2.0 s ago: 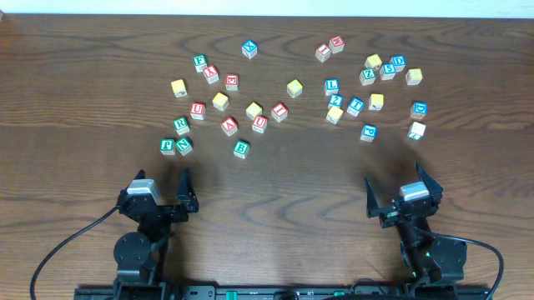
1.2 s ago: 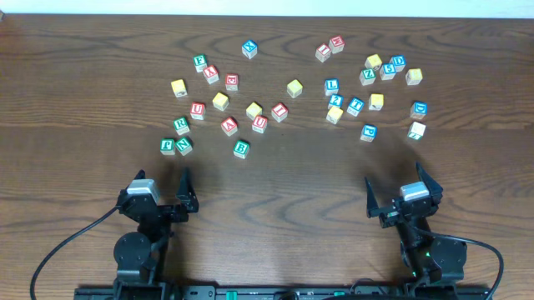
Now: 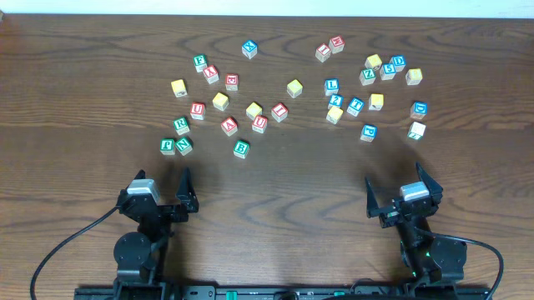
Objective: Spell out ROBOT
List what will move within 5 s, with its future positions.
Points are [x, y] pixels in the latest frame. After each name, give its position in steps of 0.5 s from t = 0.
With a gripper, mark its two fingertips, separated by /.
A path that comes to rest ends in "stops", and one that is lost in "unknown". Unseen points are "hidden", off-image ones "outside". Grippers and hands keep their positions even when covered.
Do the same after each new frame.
robot's left gripper: [145, 172]/[186, 169] [145, 157]/[189, 157] [158, 134]/[199, 131] [157, 125]/[197, 111] [153, 124]/[190, 109] [155, 117]/[191, 103] [155, 136]/[190, 123] [155, 141]/[191, 130] [162, 132]/[196, 122] [168, 127]/[190, 120] [170, 129]/[188, 123]

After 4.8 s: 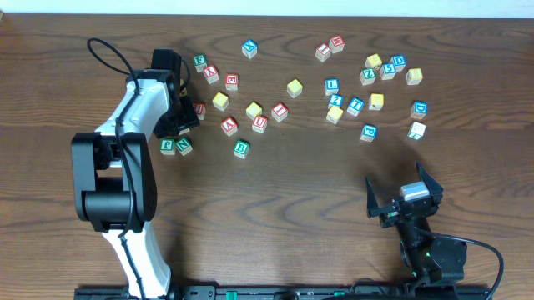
green R block: [182, 125] [182, 125] [182, 125] hidden hidden hidden hidden hidden hidden hidden [237, 172]
robot's left gripper: [169, 131]/[189, 124] [175, 128]/[187, 124] [176, 128]/[185, 125] [160, 110]/[171, 107] [185, 139]/[197, 138] [223, 174]/[233, 174] [228, 183]/[237, 181] [227, 179]/[237, 179] [230, 175]/[240, 175] [228, 176]/[246, 175] [225, 164]/[252, 166]

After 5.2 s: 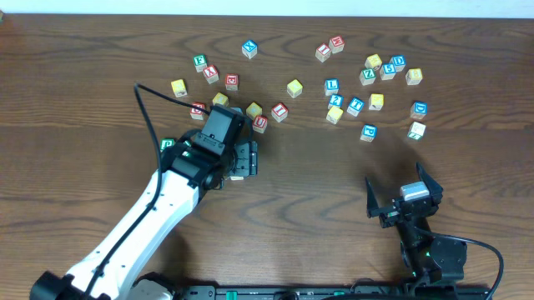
robot's left gripper: [222, 154]/[253, 155] [214, 120]/[248, 124] [194, 88]/[230, 95] [205, 88]/[233, 105] [205, 85]/[230, 100] [209, 85]/[233, 100] [212, 95]/[234, 108] [218, 98]/[230, 105] [217, 98]/[231, 106] [221, 102]/[227, 106] [204, 54]/[214, 58]

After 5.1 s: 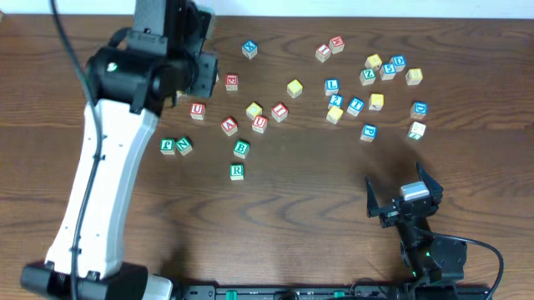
robot's left gripper: [196, 67]/[208, 70] [262, 154]/[271, 156] [257, 172]/[267, 173] [251, 181]/[260, 181] [250, 175]/[259, 175] [249, 175]/[258, 175] [249, 172]/[258, 172] stops

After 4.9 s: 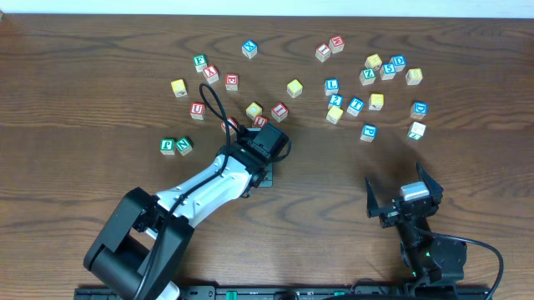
robot's left gripper: [245, 172]/[254, 173] [247, 172]/[256, 172] [245, 174]/[259, 174] [244, 174]/[259, 175] [248, 151]/[265, 152] [245, 147]/[262, 148] [238, 141]/[256, 146] [226, 144]/[249, 153] [223, 144]/[246, 154] [229, 144]/[249, 153] [231, 145]/[248, 153]

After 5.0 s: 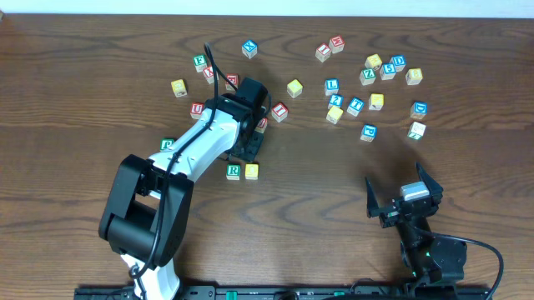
robot's left gripper: [231, 145]/[248, 153] [234, 145]/[251, 152] [234, 146]/[251, 153] [235, 148]/[251, 155] [239, 150]/[247, 154] [238, 130]/[248, 133] [260, 143]/[270, 145] [276, 167]/[286, 170] [278, 167]/[287, 169] [274, 172]/[284, 174] [271, 175]/[280, 176]

